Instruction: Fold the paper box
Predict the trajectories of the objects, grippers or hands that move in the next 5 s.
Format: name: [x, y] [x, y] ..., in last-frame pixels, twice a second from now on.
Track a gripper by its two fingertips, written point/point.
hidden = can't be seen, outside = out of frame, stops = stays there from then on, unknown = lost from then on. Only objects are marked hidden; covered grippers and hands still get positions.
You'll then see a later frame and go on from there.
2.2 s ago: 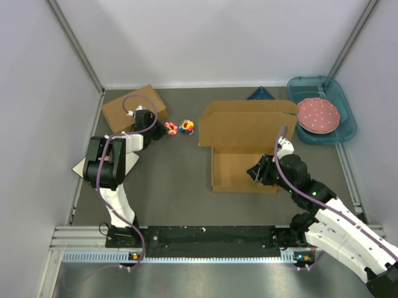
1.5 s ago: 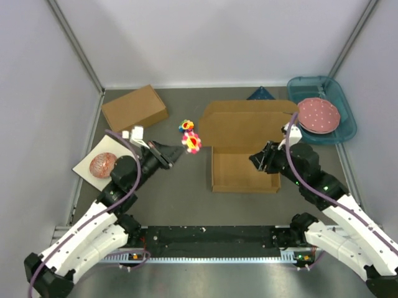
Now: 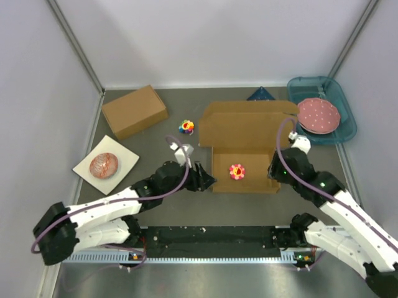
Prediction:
brown cardboard box with hinged lid: [246, 144] [243, 143] [241, 142] [226, 147] [214, 156] [212, 161] [211, 163] [211, 163] [212, 163] [214, 157] [219, 153]
pink plush flower: [237, 171] [233, 170] [229, 168] [216, 173] [208, 183] [207, 188] [206, 190] [205, 190] [208, 191] [212, 186] [214, 181]
robot's left gripper: [206, 177]/[215, 178] [183, 181]/[191, 182] [177, 184]/[186, 184] [174, 183]/[183, 183] [150, 166]/[167, 163] [147, 143]/[169, 146] [158, 145]/[174, 150] [167, 155]/[170, 157] [172, 156]/[172, 156] [174, 155]/[174, 155] [180, 148]/[180, 148]
robot's right gripper: [270, 168]/[282, 170] [271, 170]/[285, 173] [269, 173]/[273, 173] [253, 176]/[254, 176] [247, 182]/[248, 182] [246, 186]/[247, 186] [245, 186]/[246, 186] [245, 186]/[246, 186] [245, 187]/[246, 187] [250, 166]/[263, 164] [261, 151]/[279, 150]

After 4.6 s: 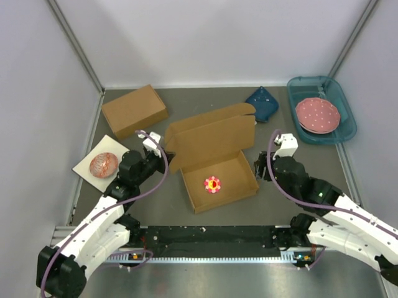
brown cardboard box with hinged lid: [214, 155] [221, 153] [225, 151] [225, 150] [228, 151] [229, 152] [224, 153] [222, 154] [223, 161] [225, 168] [227, 171]
pink plush flower: [213, 184] [214, 180] [215, 177] [216, 176] [219, 176] [220, 177] [216, 177] [214, 177] [214, 179] [217, 182] [221, 187]
robot's left gripper: [174, 153]/[174, 153] [182, 144]/[182, 144] [186, 138]/[186, 138] [187, 136]/[187, 136] [187, 137]/[187, 137] [191, 140]/[191, 140] [188, 138]/[188, 138] [188, 141]/[188, 141] [188, 147]/[188, 147] [189, 155]/[189, 155] [192, 160]/[192, 160]
robot's right gripper: [256, 162]/[271, 160] [260, 146]/[278, 146] [263, 136]/[279, 137] [256, 138]/[268, 138] [261, 140]/[265, 140] [259, 144]/[260, 144] [256, 145]/[256, 145] [254, 147]/[254, 147] [254, 154]/[254, 154] [255, 162]/[255, 162] [253, 181]/[253, 181]

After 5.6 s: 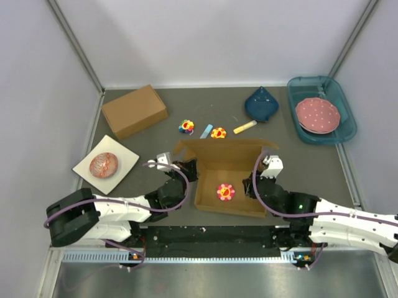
brown cardboard box with hinged lid: [229, 176] [229, 162] [228, 160] [226, 154] [225, 148] [224, 148] [224, 151] [223, 152] [221, 155] [216, 158] [215, 159]
pink plush flower: [226, 192] [233, 190] [226, 190] [217, 176] [207, 160] [203, 157] [203, 159] [203, 161] [201, 161] [199, 161] [198, 160]
robot's left gripper: [195, 160]/[195, 160] [193, 168]/[193, 168] [191, 165]/[191, 165] [191, 159]/[191, 159] [189, 158]/[189, 158] [185, 155]/[185, 155] [185, 159]/[185, 159] [184, 160]/[184, 160] [181, 156]/[181, 156] [178, 147]/[178, 147] [180, 143]/[180, 143]
robot's right gripper: [244, 179]/[251, 179] [248, 174]/[256, 173] [247, 176]/[260, 175] [251, 166]/[266, 163] [259, 164]/[275, 162] [257, 164]/[273, 163] [258, 150]/[271, 152] [244, 137]/[255, 137] [248, 147]/[253, 148] [242, 176]/[246, 176] [237, 182]/[242, 182]

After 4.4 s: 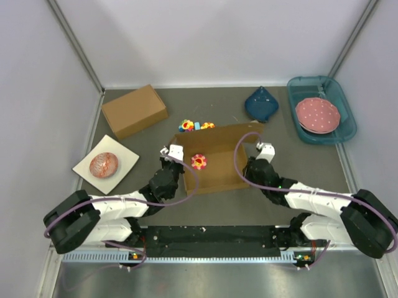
brown cardboard box with hinged lid: [216, 158] [215, 161] [216, 154] [214, 153] [213, 157] [212, 164] [213, 167] [216, 169] stops
pink plush flower: [199, 161] [198, 160] [198, 160] [197, 160] [197, 160] [201, 160] [205, 161] stops
robot's left gripper: [178, 149]/[178, 149] [181, 143]/[181, 143] [181, 136]/[181, 136] [178, 136]/[178, 136] [179, 140]/[179, 140] [181, 145]/[181, 145] [185, 152]/[185, 152] stops
robot's right gripper: [244, 169]/[248, 170] [238, 182]/[242, 182] [236, 183]/[240, 183] [236, 183]/[239, 183] [236, 183]/[239, 183] [233, 186]/[241, 185] [241, 175]/[252, 172] [241, 178]/[257, 174] [240, 180]/[259, 175] [236, 178]/[254, 171] [257, 164]/[277, 158]

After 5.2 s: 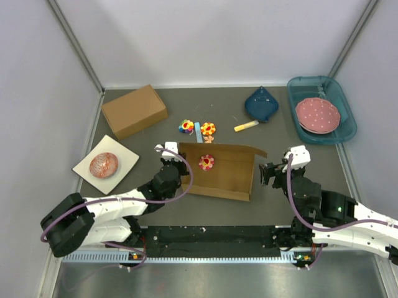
brown cardboard box with hinged lid: [218, 170] [213, 171] [213, 171] [213, 171] [213, 171] [215, 168] [219, 166] [222, 165] [222, 163] [220, 164] [219, 164]
pink plush flower: [206, 162] [197, 160] [197, 159] [197, 159] [197, 159] [198, 159] [200, 158] stops
robot's right gripper: [261, 163]/[282, 159] [256, 169]/[276, 165] [250, 170]/[268, 166] [250, 158]/[270, 154] [250, 160]/[257, 158] [253, 159]/[272, 155] [258, 152]/[277, 151] [253, 142]/[272, 139] [255, 141]/[261, 139] [255, 147]/[255, 147] [251, 146]/[251, 146]

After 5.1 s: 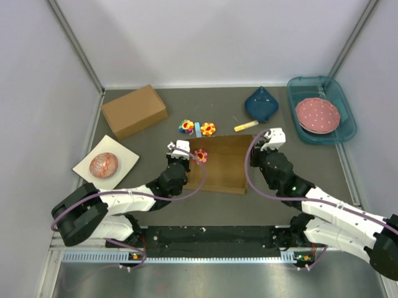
robot's right gripper: [250, 145]/[250, 145] [247, 146]/[247, 146] [242, 147]/[242, 147] [239, 155]/[250, 155] [246, 150]/[249, 149] [246, 149]/[246, 149] [247, 151]/[247, 151] [246, 151]/[246, 151] [247, 155]/[247, 155] [245, 166]/[254, 164] [261, 152]/[271, 146]

